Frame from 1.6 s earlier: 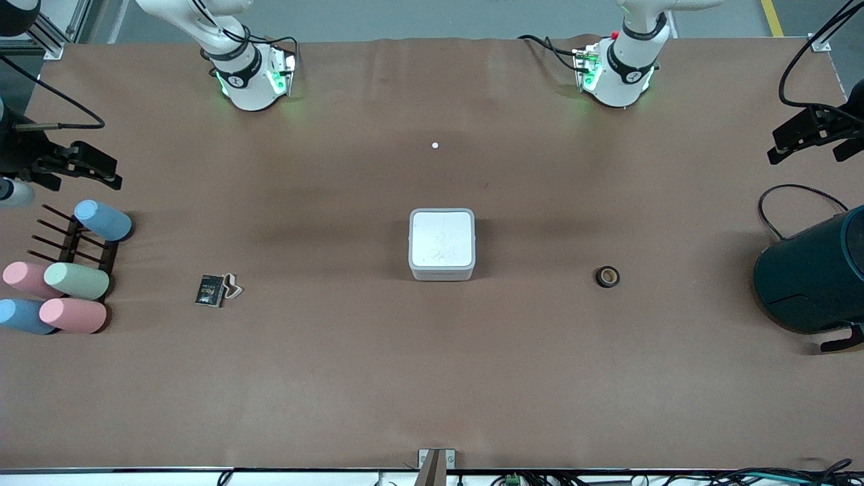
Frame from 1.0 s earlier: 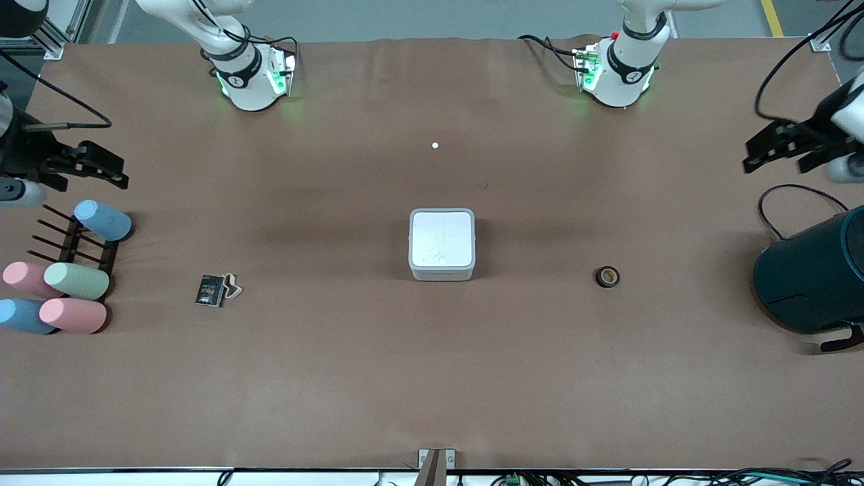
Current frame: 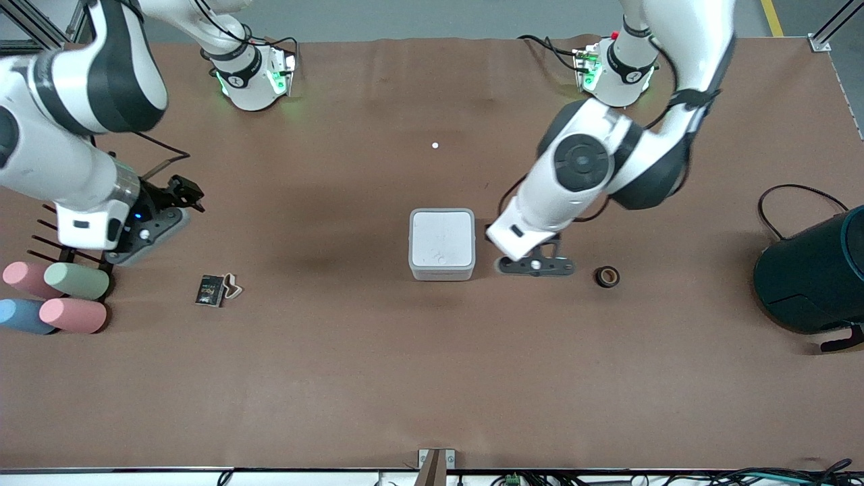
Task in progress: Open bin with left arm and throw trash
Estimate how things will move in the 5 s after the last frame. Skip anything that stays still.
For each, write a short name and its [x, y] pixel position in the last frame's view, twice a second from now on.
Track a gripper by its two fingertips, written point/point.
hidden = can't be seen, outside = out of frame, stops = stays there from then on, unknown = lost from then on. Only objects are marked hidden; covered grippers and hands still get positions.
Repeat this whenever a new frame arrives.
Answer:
crumpled white and brown wrapper: [232, 285] [232, 285] [232, 285] [232, 285] hidden hidden hidden hidden hidden [276, 278] [345, 265]
robot's left gripper: [506, 248]/[506, 248] [457, 257]/[458, 257] [444, 252]/[444, 252] [444, 253]/[445, 253] [447, 255]/[447, 255] [543, 273]/[560, 273] [614, 279]/[658, 277] [601, 272]/[639, 272] [601, 276]/[637, 278] [592, 284]/[626, 287] [591, 281]/[624, 284]
robot's right gripper: [162, 238]/[200, 210] [183, 279]/[207, 244] [202, 300]/[220, 267] [218, 307]/[235, 277] [225, 308]/[240, 281] [229, 307]/[240, 284] [230, 304]/[237, 290] [232, 298]/[233, 296] [244, 292]/[245, 290] [273, 295]/[274, 294] [337, 282]/[339, 281]

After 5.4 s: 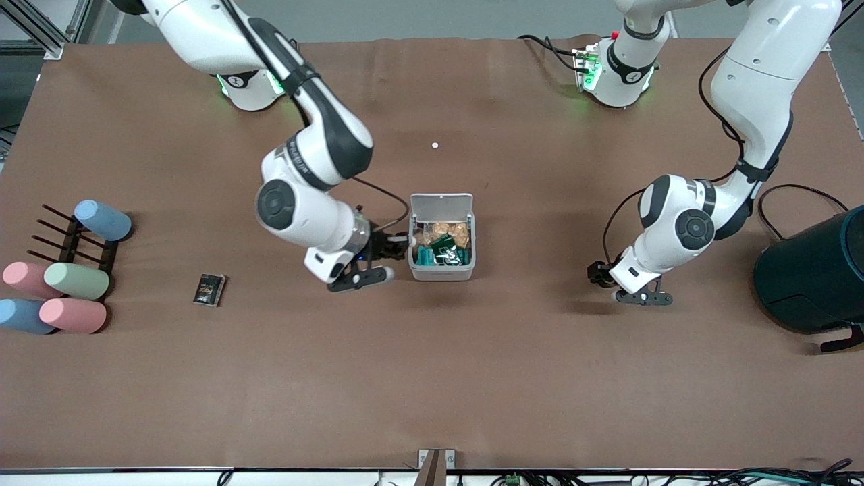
crumpled white and brown wrapper: [405, 244] hidden hidden hidden [423, 231] stops
robot's left gripper: [592, 280]/[622, 282] [598, 281]/[617, 283] [604, 281]/[626, 283] [575, 285]/[597, 285] [575, 287]/[596, 286] [561, 285]/[583, 283] [498, 273]/[519, 270] [439, 238]/[461, 235] [435, 247]/[456, 243] [431, 255]/[452, 251] [419, 255]/[453, 249]
robot's right gripper: [398, 256]/[401, 256] [409, 245]/[411, 245] [420, 236]/[422, 235] [415, 238]/[425, 235] [398, 245]/[426, 240] [333, 269]/[361, 258] [271, 282]/[303, 271] [200, 294]/[239, 289] [179, 306]/[216, 305] [181, 300]/[216, 301] [195, 296]/[225, 296]

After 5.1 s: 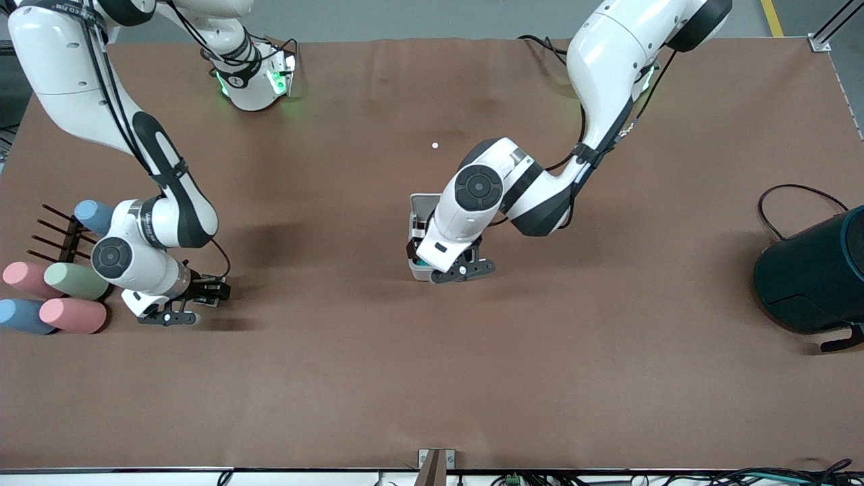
small black packet: [213, 290] [217, 288] [259, 283] [334, 267] [395, 246] [429, 233] [425, 239] stops
robot's left gripper: [418, 257]/[455, 250] [458, 261]/[499, 252] [576, 254]/[624, 242] [688, 235]/[738, 219] [734, 211]/[789, 199] [732, 175]/[788, 165] [728, 170]/[783, 162] [729, 165]/[787, 164] [740, 162]/[799, 162] stops
robot's right gripper: [196, 296]/[224, 296] [206, 294]/[224, 294] [247, 293]/[265, 294] [323, 277]/[341, 280] [395, 248]/[414, 253] [417, 236]/[437, 240] [410, 244]/[432, 249] [401, 244]/[437, 252] [336, 256]/[376, 262] [174, 260]/[223, 255] [74, 226]/[126, 220]

